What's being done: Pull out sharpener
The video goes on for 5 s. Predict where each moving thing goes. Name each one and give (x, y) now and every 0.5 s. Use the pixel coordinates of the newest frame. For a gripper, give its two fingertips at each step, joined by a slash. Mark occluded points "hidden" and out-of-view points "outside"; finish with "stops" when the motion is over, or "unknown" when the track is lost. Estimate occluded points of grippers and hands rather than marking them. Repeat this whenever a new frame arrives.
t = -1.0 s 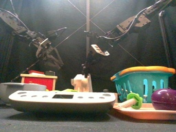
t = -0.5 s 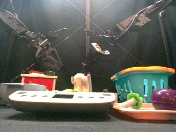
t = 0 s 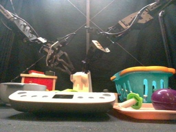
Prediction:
black-handled sharpening rod: (86, 77) (86, 79) (86, 80) (86, 79) (85, 79) (85, 78) (86, 75) (85, 65) (84, 59) (83, 53) (81, 51)
beige knife block with utensils: (82, 84) (82, 86) (83, 86) (83, 86) (83, 86) (83, 86) (83, 85) (83, 85) (83, 85) (85, 83) (86, 82)
left gripper: (71, 75)/(75, 71) (78, 77)/(80, 75) (78, 78)/(80, 76) (78, 78)/(80, 76) (78, 78)/(80, 76) (79, 78)/(80, 76) (79, 77)/(80, 76) (79, 77)/(80, 75) (79, 77)/(80, 75) (80, 76)/(81, 74) (79, 73)/(81, 71)
right gripper: (84, 68)/(86, 68) (83, 69)/(86, 70) (83, 70)/(86, 70) (82, 70)/(85, 70) (82, 69)/(85, 69) (81, 69)/(84, 69) (82, 66)/(85, 66) (81, 55)/(84, 55) (80, 49)/(84, 49) (80, 44)/(83, 43) (77, 41)/(80, 40)

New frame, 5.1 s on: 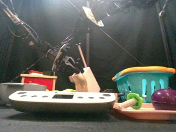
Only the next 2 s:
black-handled sharpening rod: (81, 50) (74, 45) (77, 53) (77, 54) (77, 55)
beige knife block with utensils: (86, 82) (75, 81) (78, 85) (80, 85) (81, 85)
left gripper: (78, 73)/(81, 71) (69, 65)/(71, 63) (68, 62)/(71, 60) (72, 68)/(75, 65) (77, 73)/(79, 71)
right gripper: (76, 41)/(79, 40) (70, 34)/(74, 34) (72, 43)/(75, 42) (72, 44)/(75, 43) (72, 45)/(75, 44)

